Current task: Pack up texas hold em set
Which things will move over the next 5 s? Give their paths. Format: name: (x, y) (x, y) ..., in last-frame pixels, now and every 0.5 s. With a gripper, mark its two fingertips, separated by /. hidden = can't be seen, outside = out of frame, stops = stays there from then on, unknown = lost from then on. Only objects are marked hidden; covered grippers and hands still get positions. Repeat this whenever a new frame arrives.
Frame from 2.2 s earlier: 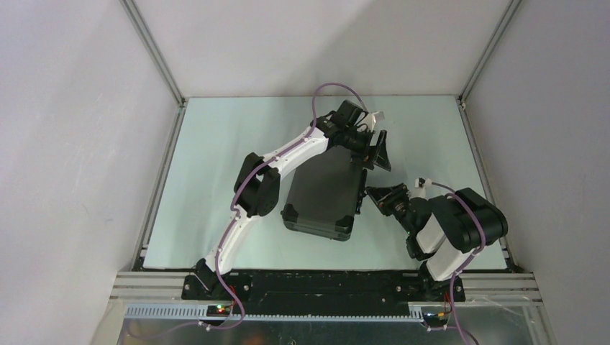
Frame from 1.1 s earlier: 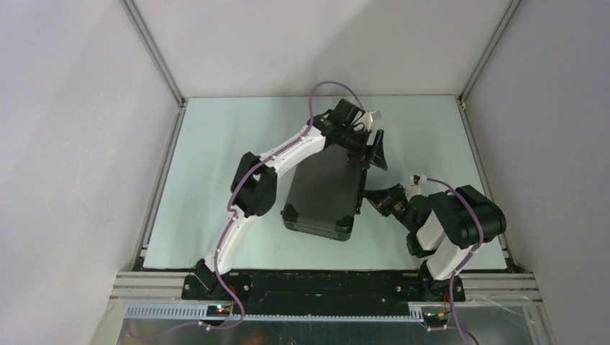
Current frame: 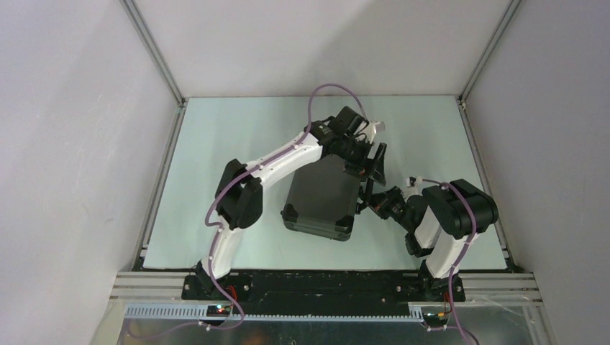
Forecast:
robot's left gripper: (366, 179)/(385, 184) (366, 183)/(384, 188) (365, 184)/(383, 188) (365, 183)/(383, 188) (364, 177)/(382, 181) (362, 177)/(380, 182) (361, 178)/(379, 183) (358, 174)/(377, 179) (339, 164)/(361, 171) (302, 173)/(327, 180) (267, 167)/(293, 166)
robot's right gripper: (361, 194)/(361, 194) (361, 197)/(361, 197) (364, 205)/(364, 205) (364, 206)/(364, 206) (355, 215)/(355, 215) (354, 218)/(354, 218) (354, 231)/(354, 231) (377, 225)/(377, 225) (382, 199)/(382, 199) (372, 196)/(372, 196) (368, 187)/(368, 187)

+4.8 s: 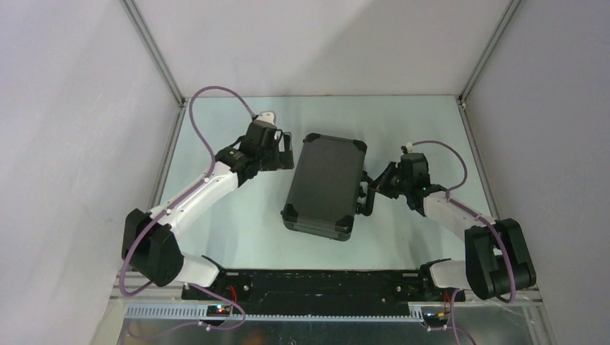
robot's left gripper: (266, 162)/(292, 161) (270, 168)/(296, 166) (271, 168)/(297, 166) (267, 174)/(292, 172) stops
robot's right gripper: (369, 185)/(369, 185) (369, 192)/(369, 192) (367, 192)/(367, 192) (365, 190)/(365, 190) (364, 190)/(364, 190) (368, 190)/(368, 190) (370, 190)/(370, 190) (365, 196)/(365, 196) (365, 197)/(365, 197) (362, 198)/(362, 198) (366, 189)/(366, 189)

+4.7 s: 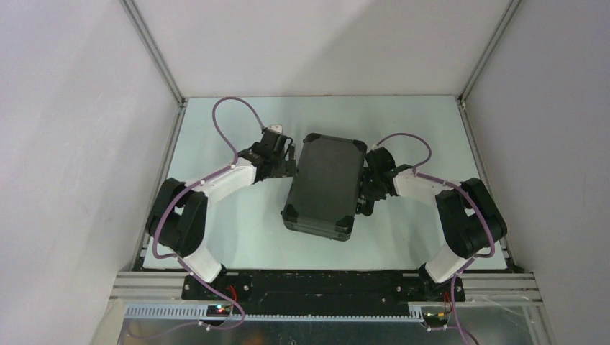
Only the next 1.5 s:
robot's left gripper: (271, 173)/(294, 172) (269, 173)/(294, 171) (251, 179)/(278, 175) (231, 196)/(257, 189)
robot's right gripper: (362, 198)/(362, 198) (374, 174)/(374, 174) (385, 188)/(403, 193) (404, 193)/(426, 205)

